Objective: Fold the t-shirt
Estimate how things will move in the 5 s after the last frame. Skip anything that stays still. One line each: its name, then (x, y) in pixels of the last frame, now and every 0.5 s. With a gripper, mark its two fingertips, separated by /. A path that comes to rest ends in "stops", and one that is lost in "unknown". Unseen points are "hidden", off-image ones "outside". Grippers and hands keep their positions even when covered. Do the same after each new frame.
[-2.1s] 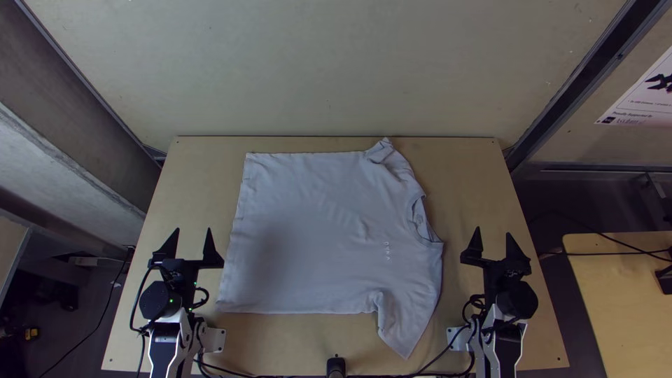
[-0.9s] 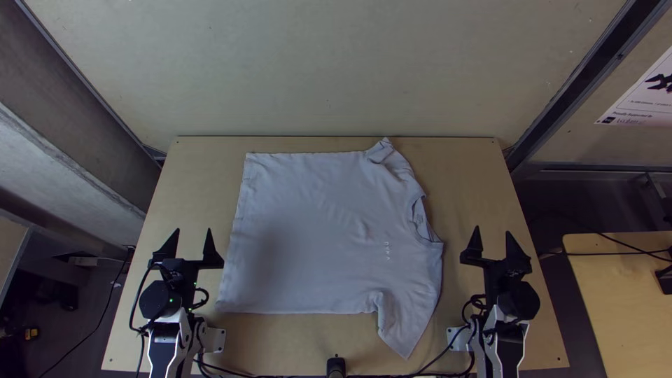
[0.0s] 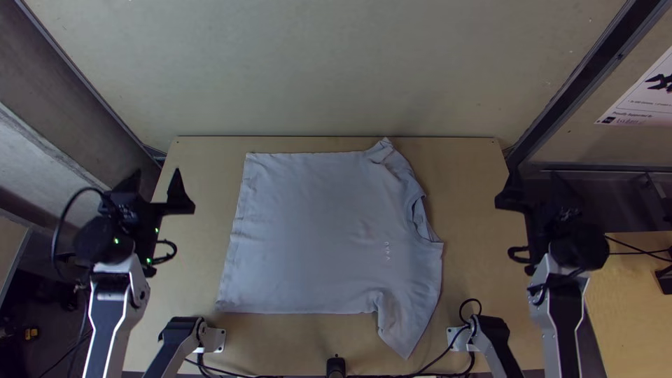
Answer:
robot's left gripper: (144, 166)/(186, 167) (148, 122)/(189, 121) (188, 116)/(222, 115) (217, 142)/(245, 140) (224, 146)/(250, 145) (224, 156)/(249, 155) (230, 156)/(255, 156) (236, 156)/(260, 158) (233, 152)/(259, 154) stops
robot's right gripper: (510, 162)/(551, 168) (508, 120)/(549, 124) (474, 112)/(510, 114) (455, 126)/(486, 130) (445, 138)/(474, 143) (446, 136)/(474, 142) (445, 138)/(473, 144) (437, 140)/(464, 147) (416, 147)/(440, 150) (399, 150)/(423, 150) (387, 160)/(410, 158)

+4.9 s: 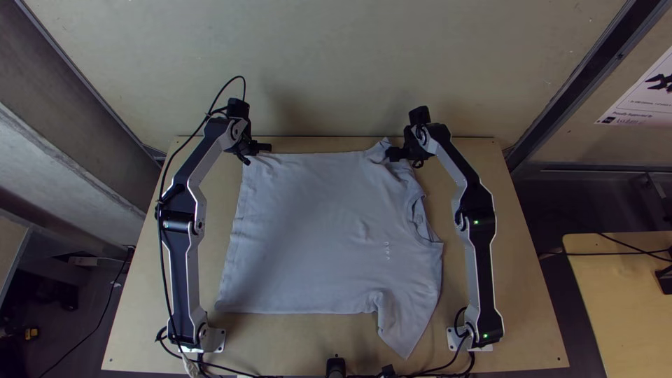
robot's left gripper: (234, 150)/(259, 152) (239, 151)/(265, 154) (229, 148)/(255, 150) (225, 152)/(251, 152) (229, 160)/(255, 160) (222, 174)/(249, 173) (217, 190)/(245, 188) (221, 211)/(248, 210) (220, 213)/(246, 211) (211, 198)/(239, 196) (198, 241)/(228, 242)
robot's right gripper: (389, 159)/(412, 158) (383, 157)/(405, 153) (407, 149)/(430, 148) (408, 150)/(432, 150) (412, 158)/(437, 157) (416, 171)/(442, 170) (416, 193)/(442, 190) (414, 212)/(440, 208) (421, 210)/(448, 206) (435, 200)/(465, 198) (440, 210)/(473, 209)

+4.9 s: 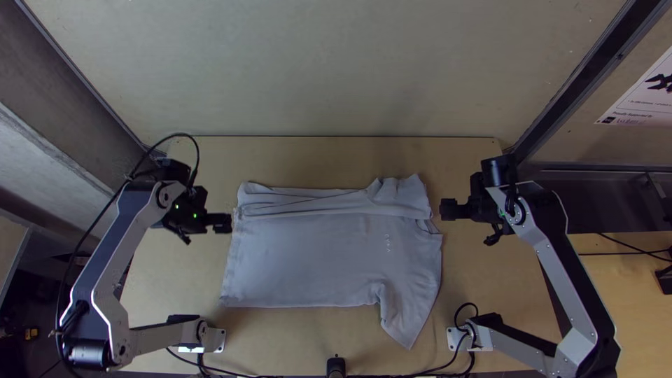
light grey t-shirt: (334, 250) (334, 250) (334, 250) (334, 250) (334, 250) (335, 250) (335, 249) (335, 248) (335, 239) (334, 227) (334, 215)
robot's left gripper: (201, 230)/(231, 230) (194, 275)/(223, 283) (196, 289)/(223, 302) (204, 291)/(229, 305) (211, 294)/(235, 310) (214, 289)/(239, 303) (213, 286)/(239, 299) (211, 284)/(238, 296) (219, 280)/(224, 282) (214, 256)/(218, 257) (217, 226)/(217, 226)
robot's right gripper: (441, 208)/(474, 207) (434, 221)/(467, 218) (422, 250)/(454, 246) (420, 264)/(450, 258) (422, 283)/(452, 276) (419, 302)/(449, 298) (414, 317)/(444, 312) (404, 319)/(432, 310) (401, 294)/(429, 286) (414, 265)/(443, 261) (420, 228)/(450, 226)

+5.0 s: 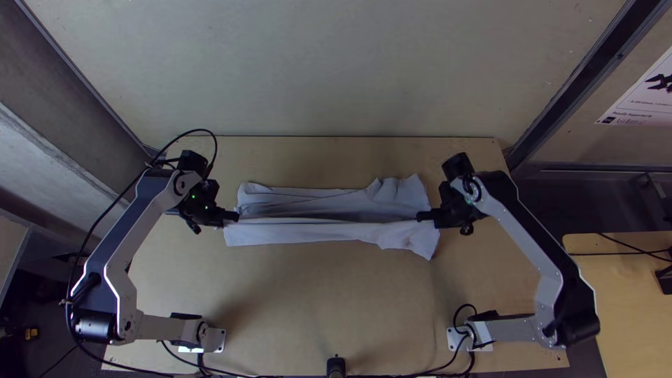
light grey t-shirt: (334, 215) (334, 213) (335, 211) (335, 210) (335, 210) (335, 210) (335, 210) (335, 210) (337, 210) (307, 209) (250, 206)
robot's left gripper: (217, 226)/(217, 226) (226, 200)/(226, 200) (220, 196)/(247, 199) (217, 188)/(242, 184) (213, 194)/(229, 182) (219, 207)/(232, 195) (231, 208)/(245, 198) (254, 208)/(273, 203) (254, 210)/(277, 206) (225, 209)/(249, 203) (157, 196)/(184, 190)
robot's right gripper: (420, 228)/(450, 226) (415, 207)/(443, 205) (408, 191)/(434, 189) (421, 169)/(449, 168) (448, 136)/(479, 138) (460, 120)/(493, 127) (458, 118)/(490, 126) (455, 120)/(487, 128) (448, 138)/(479, 146) (446, 145)/(476, 152) (443, 147)/(473, 153)

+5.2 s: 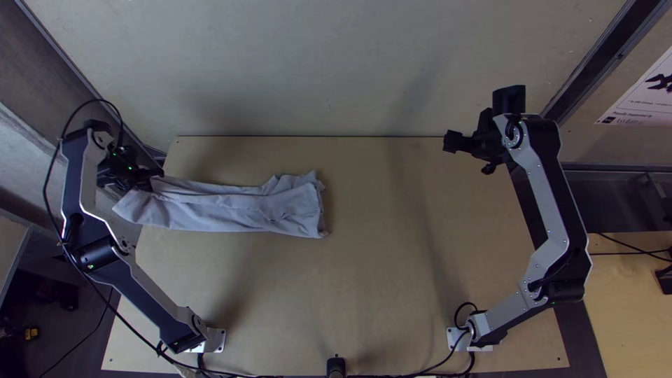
light grey t-shirt: (225, 205) (236, 203) (257, 204) (269, 206) stops
robot's left gripper: (132, 194)/(163, 189) (164, 175)/(195, 177) (216, 176)/(246, 182) (255, 192)/(283, 199) (313, 189)/(339, 189) (301, 180)/(328, 180) (223, 121)/(257, 121) (101, 99)/(145, 91) (67, 140)/(117, 130) (112, 209)/(156, 201) (145, 223)/(182, 217)
robot's right gripper: (442, 146)/(471, 153) (438, 148)/(469, 155) (443, 150)/(473, 158) (445, 155)/(475, 163) (444, 163)/(474, 171) (447, 149)/(477, 156) (456, 109)/(494, 108) (516, 87)/(573, 82) (579, 149)/(642, 150) (520, 213)/(570, 212) (464, 222)/(502, 218)

